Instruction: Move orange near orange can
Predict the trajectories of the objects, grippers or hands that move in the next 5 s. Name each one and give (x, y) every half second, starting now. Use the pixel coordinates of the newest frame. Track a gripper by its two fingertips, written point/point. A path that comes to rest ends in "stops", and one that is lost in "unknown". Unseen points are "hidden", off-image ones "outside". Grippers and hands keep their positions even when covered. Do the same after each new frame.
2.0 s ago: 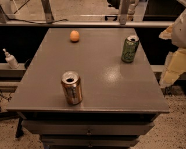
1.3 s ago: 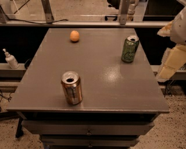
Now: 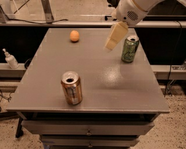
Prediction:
orange fruit: (75, 36) (75, 36) (75, 36) (75, 36) (75, 36) (75, 36) (75, 36) (76, 35) (78, 33) (81, 35) (88, 41)
robot gripper: (107, 51)/(112, 15) (103, 51)/(111, 18) (94, 45)/(106, 19) (85, 39)/(98, 18) (76, 38)/(88, 19) (70, 39)/(82, 21) (67, 42)/(78, 25) (70, 39)/(78, 27) (72, 37)/(77, 29) (76, 38)/(79, 31) (83, 46)/(86, 37)

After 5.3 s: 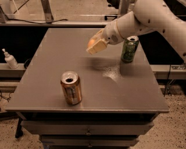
orange fruit: (93, 45) (104, 60) (114, 69) (106, 72) (96, 73) (96, 74) (94, 79) (92, 85) (89, 91) (89, 91) (91, 91)
robot gripper: (88, 52)/(91, 40) (100, 67)/(101, 55) (110, 77)/(109, 63) (102, 81)/(101, 66) (91, 82)/(90, 67) (91, 83)/(90, 69) (90, 88)/(89, 73) (88, 94)/(86, 79) (85, 100)/(84, 85) (85, 100)/(84, 85) (89, 107)/(86, 80)

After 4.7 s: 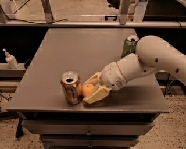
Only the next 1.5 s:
robot gripper: (85, 100)/(83, 85) (91, 110)/(87, 77) (96, 111)/(91, 71) (101, 108)/(95, 66)

